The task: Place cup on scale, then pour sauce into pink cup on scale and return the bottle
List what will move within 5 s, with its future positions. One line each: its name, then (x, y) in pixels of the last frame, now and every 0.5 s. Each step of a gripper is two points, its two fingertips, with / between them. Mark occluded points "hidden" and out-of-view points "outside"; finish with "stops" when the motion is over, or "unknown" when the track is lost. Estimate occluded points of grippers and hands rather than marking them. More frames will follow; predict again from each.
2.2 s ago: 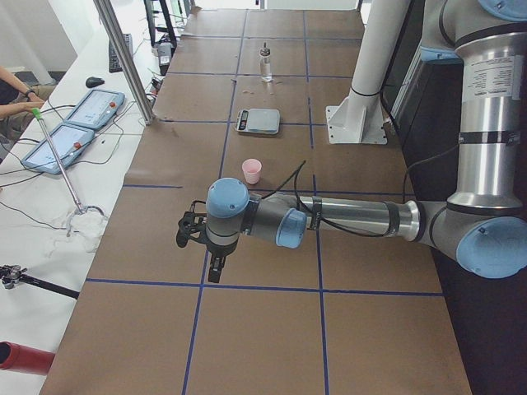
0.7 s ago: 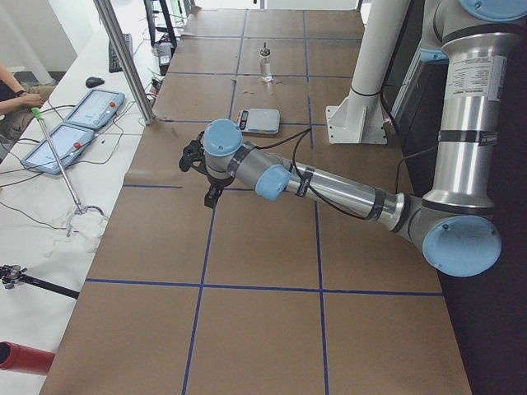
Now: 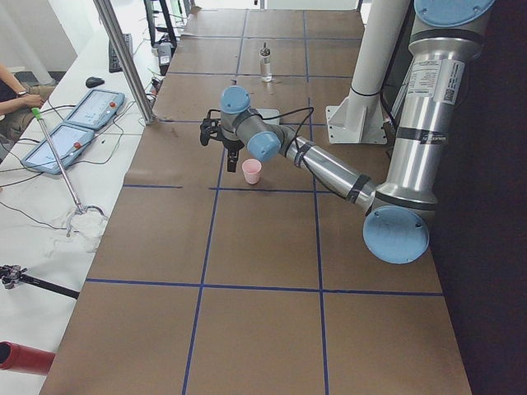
pink cup: (252, 171) (252, 171) (252, 171) (252, 171) (252, 171) (252, 171) (253, 166) (254, 158) (255, 141) (256, 123) (256, 106)
robot's left gripper: (233, 170)/(236, 149) (247, 173)/(246, 155) (250, 179)/(249, 161) (253, 181)/(253, 163) (253, 183)/(253, 165) (253, 183)/(253, 168) (255, 180)/(255, 175) (255, 168)/(255, 167) (255, 130)/(255, 130) (258, 108)/(258, 107) (260, 113)/(260, 112)

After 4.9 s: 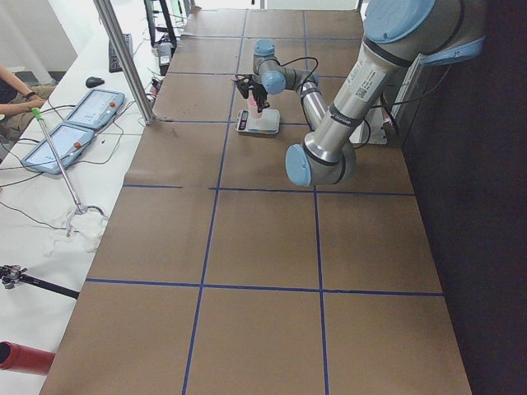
robot's left gripper: (260, 112)/(260, 112) (262, 112)/(261, 112) (264, 115)/(264, 114) (265, 118)/(263, 113) (272, 111)/(266, 97) (265, 107)/(261, 91) (251, 110)/(249, 92) (237, 115)/(237, 97) (231, 129)/(234, 111) (229, 155)/(237, 139) (220, 175)/(233, 158)
robot's right gripper: (253, 4)/outside (253, 4)/outside (253, 4)/outside (252, 4)/outside (250, 1)/outside outside (270, 13)/(272, 7) (280, 39)/(282, 31) (280, 52)/(281, 43) (274, 62)/(275, 53) (272, 68)/(272, 58)

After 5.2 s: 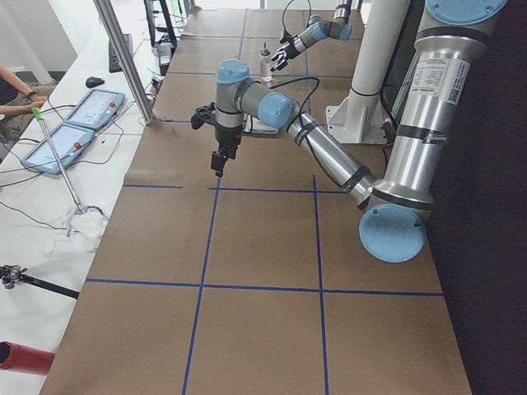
clear glass sauce bottle: (265, 64) (265, 64) (265, 64) (265, 64) (264, 63) (257, 56) (252, 51) (249, 49) (245, 47) (248, 53) (251, 59)
robot's left gripper: (220, 176)/(232, 160) (217, 176)/(230, 159) (217, 176)/(230, 159) (218, 176)/(230, 159) (217, 175)/(230, 159) (216, 174)/(229, 158) (211, 185)/(225, 168) (208, 233)/(225, 211) (191, 270)/(209, 247) (195, 275)/(212, 250) (200, 279)/(217, 254)
robot's right gripper: (271, 70)/(272, 60) (269, 72)/(270, 61) (266, 72)/(267, 61) (263, 71)/(264, 60) (260, 71)/(261, 62) (253, 64)/(254, 56) (246, 59)/(246, 49) (241, 55)/(239, 44) (242, 57)/(239, 44) (248, 62)/(246, 48) (249, 67)/(247, 53)

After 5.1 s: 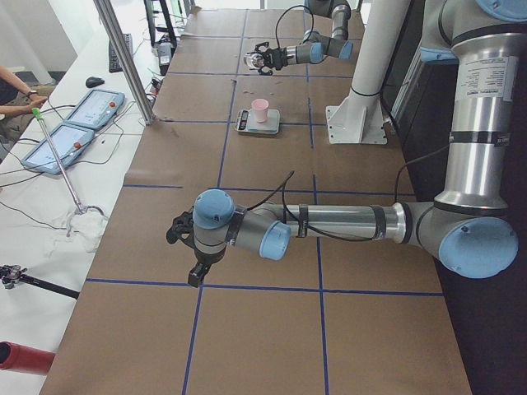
clear glass sauce bottle: (252, 60) (251, 68) (251, 70) (251, 71) (250, 71) (250, 69) (249, 66) stops
robot's right gripper: (249, 68)/(247, 54) (248, 76)/(245, 63) (247, 80)/(244, 68) (245, 76)/(243, 65) (244, 73)/(242, 63) (243, 68)/(241, 60) (243, 66)/(241, 59) (243, 66)/(241, 57) (243, 67)/(242, 57) stops

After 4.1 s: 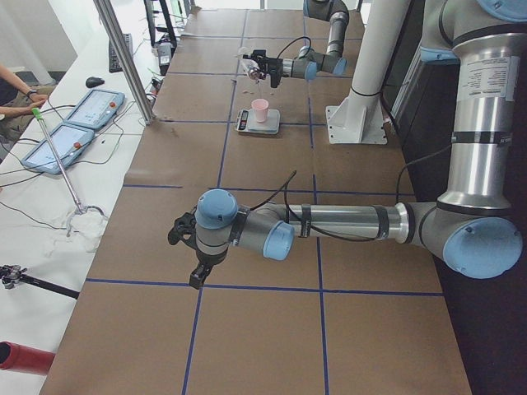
clear glass sauce bottle: (250, 67) (250, 64) (250, 62) (251, 58) (251, 53) (252, 47) (253, 48) (252, 51) (252, 54) (254, 56) (255, 58)
robot's left gripper: (201, 283)/(218, 257) (201, 281)/(219, 256) (203, 275)/(220, 250) (205, 276)/(222, 251) (206, 276)/(223, 251) (205, 272)/(222, 247) (204, 269)/(221, 244) (203, 267)/(221, 243) (202, 265)/(219, 241) stops
robot's right gripper: (243, 68)/(242, 57) (244, 71)/(243, 58) (245, 70)/(244, 56) (248, 63)/(247, 49) (246, 53)/(246, 43) (247, 52)/(247, 43) (248, 54)/(251, 47) (247, 56)/(251, 50) (246, 57)/(251, 51) (248, 60)/(252, 54) (249, 63)/(253, 56)

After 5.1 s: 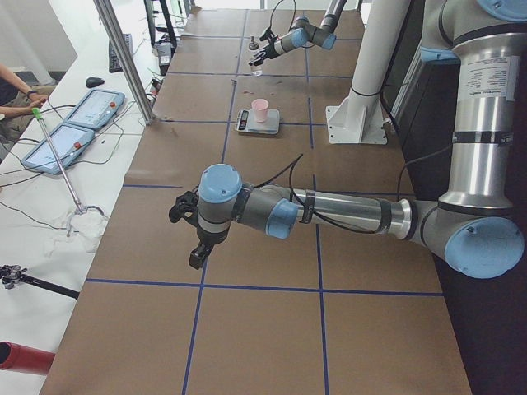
robot's right gripper: (249, 64)/(253, 57) (252, 67)/(255, 60) (252, 67)/(256, 61) (252, 67)/(256, 60) (252, 67)/(256, 60) (252, 67)/(257, 59) (252, 68)/(258, 58) (254, 69)/(259, 59) (257, 69)/(262, 59) (258, 68)/(263, 58) (263, 65)/(268, 56)

